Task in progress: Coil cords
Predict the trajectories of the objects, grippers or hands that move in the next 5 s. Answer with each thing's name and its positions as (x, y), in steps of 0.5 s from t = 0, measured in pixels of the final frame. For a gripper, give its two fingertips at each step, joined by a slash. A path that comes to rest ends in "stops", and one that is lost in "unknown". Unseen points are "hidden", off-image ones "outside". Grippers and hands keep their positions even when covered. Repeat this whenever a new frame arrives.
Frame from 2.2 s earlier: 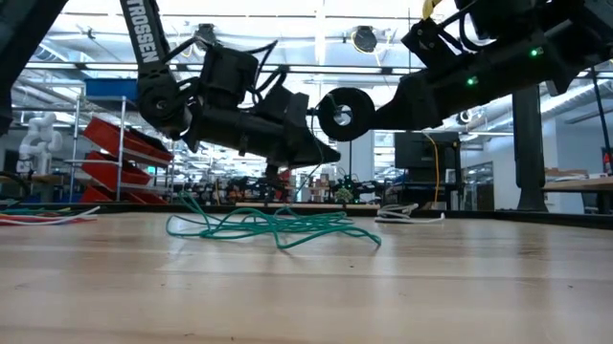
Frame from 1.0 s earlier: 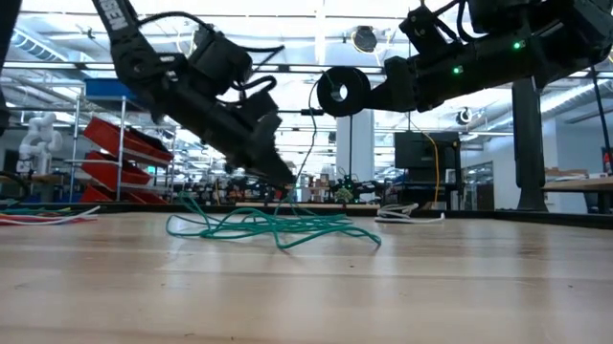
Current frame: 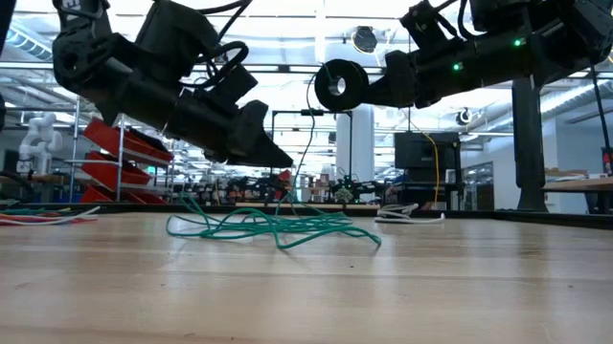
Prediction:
black spool: (341, 85) (341, 85) (341, 84) (341, 82) (341, 80) (340, 74) (340, 72) (344, 69) (352, 66) (356, 78) (358, 97)
robot's left gripper: (286, 164)/(291, 163) (296, 183)/(303, 183) (293, 177)/(300, 178) (295, 173)/(303, 173) (297, 178)/(301, 178) (320, 166)/(320, 166) (308, 183)/(308, 183) (334, 168)/(334, 168) (348, 155)/(348, 155) (345, 156)/(345, 156) (360, 136)/(360, 136)
robot's right gripper: (357, 98)/(357, 98) (356, 96)/(356, 96) (357, 97)/(357, 97) (356, 96)/(356, 96) (356, 94)/(356, 94) (354, 87)/(354, 87) (354, 89)/(354, 89) (354, 83)/(354, 83) (358, 88)/(358, 88) (364, 91)/(364, 91) (366, 115)/(366, 115)

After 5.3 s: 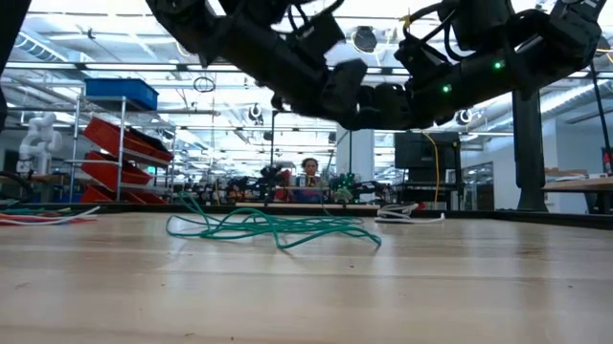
black spool: (359, 108) (359, 112) (357, 113) (352, 110) (353, 96) (352, 92) (352, 92) (352, 92) (352, 92) (354, 97) (355, 103)
robot's left gripper: (358, 122)/(358, 122) (339, 87)/(339, 87) (330, 97)/(330, 97) (326, 130)/(326, 130) (347, 134)/(347, 134) (332, 152)/(338, 153) (304, 170)/(311, 172) (299, 159)/(307, 163) (299, 164)/(303, 166) (311, 152)/(312, 152) (350, 164)/(350, 164)
robot's right gripper: (368, 125)/(368, 125) (370, 129)/(370, 129) (369, 131)/(369, 131) (365, 126)/(365, 126) (363, 115)/(363, 115) (362, 110)/(362, 110) stops

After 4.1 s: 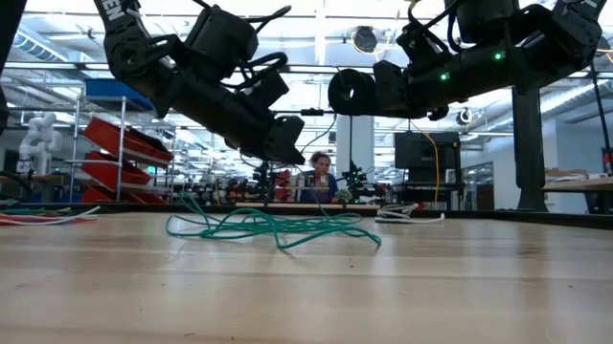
black spool: (352, 92) (354, 98) (355, 104) (357, 110) (360, 117) (361, 122) (359, 125) (355, 125) (353, 124) stops
robot's left gripper: (303, 161)/(304, 161) (315, 151)/(315, 152) (359, 158)/(359, 158) (365, 135)/(365, 135) (360, 116)/(360, 116) (365, 106)/(365, 106) (348, 101)/(348, 101) (333, 115)/(333, 115) (336, 114)/(336, 114) (331, 116)/(331, 117) (320, 120)/(322, 125)
robot's right gripper: (362, 111)/(362, 111) (362, 109)/(362, 109) (365, 111)/(365, 111) (369, 125)/(369, 125) (371, 133)/(371, 133) (373, 136)/(373, 136) (373, 139)/(373, 139) (370, 139)/(370, 139) (369, 135)/(369, 135) stops

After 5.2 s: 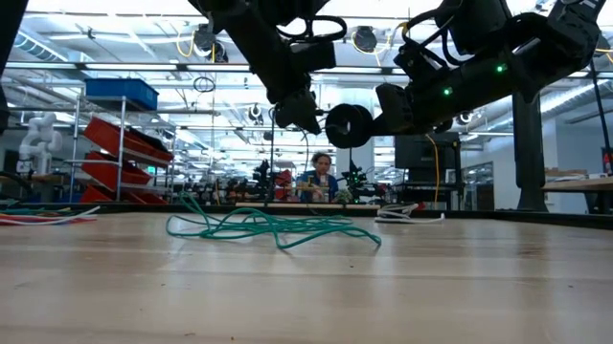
black spool: (349, 126) (348, 123) (352, 142) (362, 171) (369, 189) (371, 199) (370, 202) (368, 201) (365, 198) (361, 169) (364, 119)
robot's left gripper: (317, 127)/(318, 132) (322, 128)/(323, 133) (325, 129)/(326, 133) (323, 133)/(325, 137) (320, 162)/(321, 161) (337, 181)/(339, 178) (350, 191)/(352, 188) (346, 198)/(349, 195) (346, 197)/(349, 195) (333, 172)/(335, 170) (319, 130)/(320, 127)
robot's right gripper: (367, 132)/(367, 132) (365, 129)/(365, 129) (372, 146)/(372, 146) (381, 171)/(381, 171) (391, 189)/(391, 189) (391, 197)/(391, 197) (391, 215)/(391, 215) (384, 222)/(384, 222) (380, 218)/(380, 218) (375, 194)/(375, 194) (370, 136)/(370, 136)

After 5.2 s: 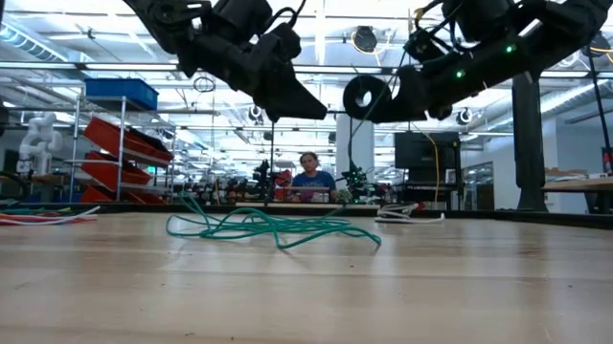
black spool: (367, 97) (372, 81) (372, 82) (373, 84) (374, 90) (376, 99) (376, 103) (376, 102) (378, 105) (381, 112) (383, 118)
robot's left gripper: (324, 117)/(324, 113) (341, 111)/(343, 110) (355, 116)/(362, 115) (367, 117)/(374, 117) (371, 116)/(372, 116) (368, 77)/(368, 77) (335, 36)/(335, 36) (304, 80)/(304, 80) (277, 121)/(277, 121) (284, 114)/(284, 114) (282, 62)/(282, 62)
robot's right gripper: (374, 121)/(374, 121) (377, 104)/(377, 104) (378, 105)/(378, 105) (378, 107)/(378, 107) (380, 112)/(380, 112) (384, 120)/(384, 120) (386, 125)/(386, 125) (386, 125)/(386, 125) (384, 120)/(384, 120) (388, 127)/(388, 127) (394, 137)/(394, 137)

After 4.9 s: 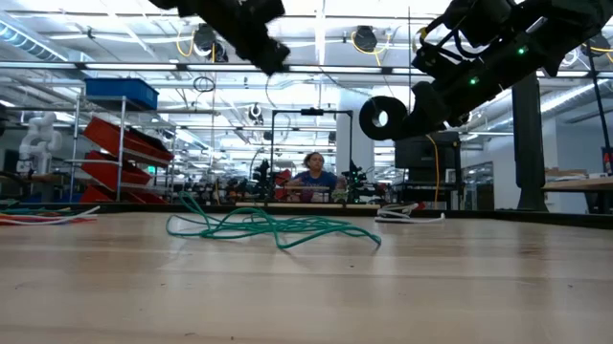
black spool: (383, 118) (380, 110) (374, 83) (373, 57) (376, 45) (378, 39) (376, 59) (370, 78) (367, 86) (365, 90) (359, 81)
robot's left gripper: (284, 72)/(284, 72) (271, 59)/(271, 59) (251, 95)/(251, 95) (256, 103)/(256, 103) (270, 125)/(270, 125) (296, 134)/(296, 134) (325, 126)/(325, 126) (344, 89)/(344, 89) (346, 66)/(346, 66) (334, 41)/(334, 41) (347, 48)/(347, 48)
robot's right gripper: (394, 137)/(394, 137) (391, 133)/(391, 133) (380, 106)/(380, 106) (376, 76)/(376, 76) (381, 61)/(381, 61) (379, 58)/(379, 58) (378, 76)/(378, 76) (374, 95)/(374, 95) (372, 103)/(372, 103) (371, 107)/(371, 107) (364, 101)/(364, 101)

